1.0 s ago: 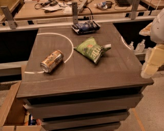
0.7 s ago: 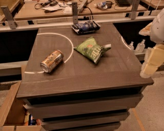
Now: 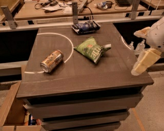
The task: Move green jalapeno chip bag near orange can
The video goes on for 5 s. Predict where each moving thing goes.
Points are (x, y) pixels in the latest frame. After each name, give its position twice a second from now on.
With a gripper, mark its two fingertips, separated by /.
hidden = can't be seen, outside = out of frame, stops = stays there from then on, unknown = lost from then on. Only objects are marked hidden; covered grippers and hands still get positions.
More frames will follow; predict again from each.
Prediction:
green jalapeno chip bag: (92, 50) (92, 50) (92, 50) (92, 50) (92, 50) (92, 50) (90, 48) (88, 47) (87, 46) (83, 48) (79, 50)
robot gripper with yellow fingers: (134, 34)/(133, 74) (127, 34)/(123, 70) (122, 35)/(117, 69) (118, 35)/(113, 68) (113, 36)/(108, 65) (108, 37)/(103, 62) (101, 43)/(100, 54) (98, 46)/(98, 51) (96, 46)/(95, 50) (92, 47)/(91, 52) (88, 48)/(88, 53)

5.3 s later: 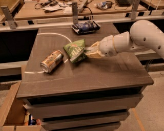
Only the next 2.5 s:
robot gripper with yellow fingers: (86, 49)/(85, 54) (85, 49)/(84, 57) (84, 48)/(83, 61) (89, 45)/(86, 63) (102, 38)/(94, 61) (116, 31)/(103, 60)

